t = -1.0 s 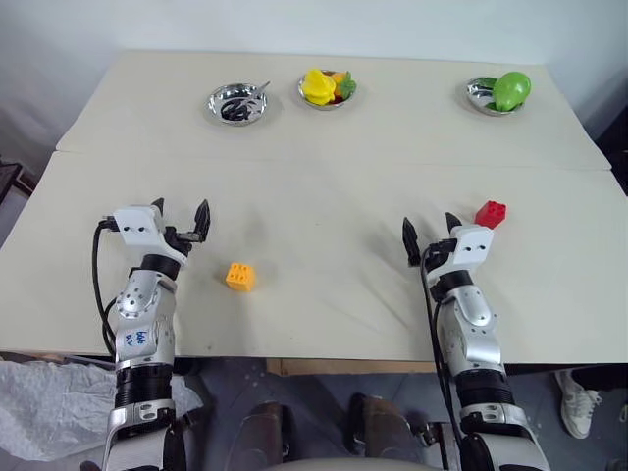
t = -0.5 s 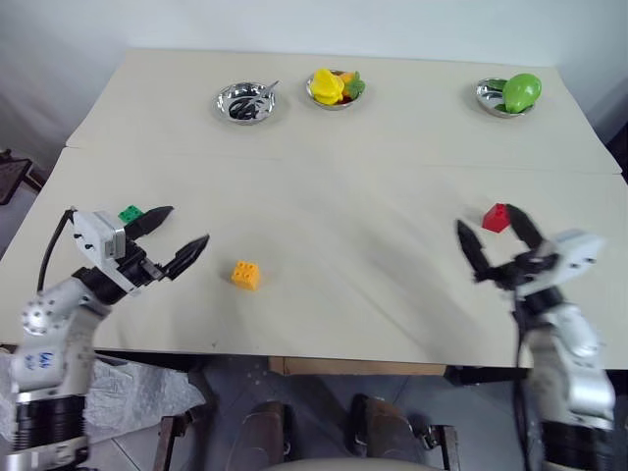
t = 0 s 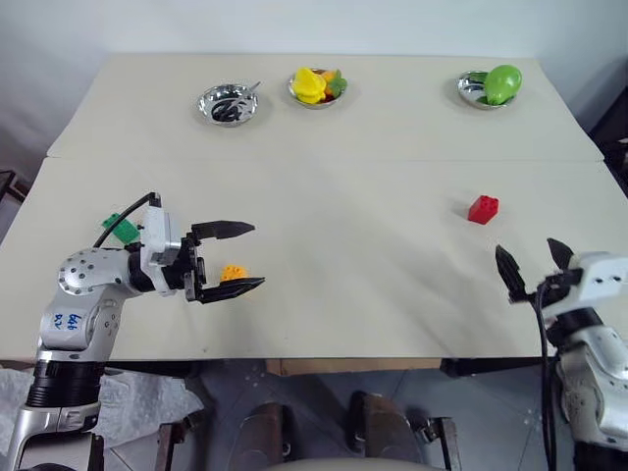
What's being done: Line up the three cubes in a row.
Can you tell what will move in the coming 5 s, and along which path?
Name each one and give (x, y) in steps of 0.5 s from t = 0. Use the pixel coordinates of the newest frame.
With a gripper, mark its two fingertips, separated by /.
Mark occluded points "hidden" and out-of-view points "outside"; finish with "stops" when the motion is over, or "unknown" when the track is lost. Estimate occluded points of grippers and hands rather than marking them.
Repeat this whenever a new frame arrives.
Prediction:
red toy block: (483, 210) (493, 209) (477, 206) (396, 255) (392, 252) (394, 253) (394, 253) (394, 253) (398, 255) (395, 253) (403, 255)
green toy block: (121, 229) (126, 226) (117, 230) (115, 231) (113, 231) (116, 230) (116, 230) (116, 230) (145, 217) (293, 233) (339, 246)
left gripper: (255, 228)/(265, 280) (256, 237)/(267, 287) (249, 232)/(265, 281) (243, 237)/(259, 286) (213, 231)/(238, 274) (41, 272)/(96, 278) (54, 237)/(104, 241) (94, 231)/(129, 238) (133, 214)/(154, 225) (289, 219)/(293, 242) (336, 234)/(339, 254)
right gripper: (498, 245)/(548, 238) (474, 196)/(508, 197) (464, 203)/(490, 201) (392, 264)/(396, 241) (388, 265)/(387, 229) (381, 264)/(378, 216) (410, 270)/(412, 218) (411, 278)/(415, 225) (413, 286)/(421, 235) (437, 281)/(448, 232) (449, 297)/(460, 249)

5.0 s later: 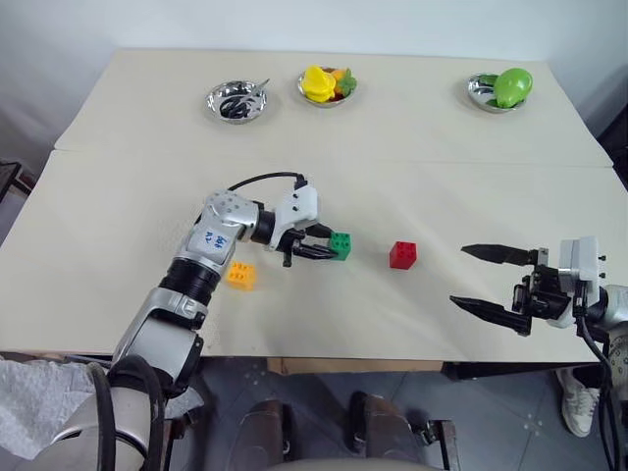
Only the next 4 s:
orange toy block: (240, 276) (241, 276) (234, 278) (236, 277) (234, 279) (235, 277) (266, 253) (285, 250) (281, 252)
left gripper: (336, 234)/(339, 254) (343, 235)/(344, 265) (240, 204)/(253, 244) (132, 280)/(169, 306) (185, 282)/(224, 304) (220, 272)/(248, 284) (259, 246)/(272, 264) (280, 240)/(286, 262) (257, 224)/(259, 256)
right gripper: (449, 297)/(460, 249) (439, 297)/(451, 250) (419, 289)/(426, 242) (388, 301)/(386, 244) (401, 309)/(399, 255) (405, 317)/(404, 264) (411, 316)/(415, 265) (415, 319)/(424, 269) (424, 318)/(432, 268)

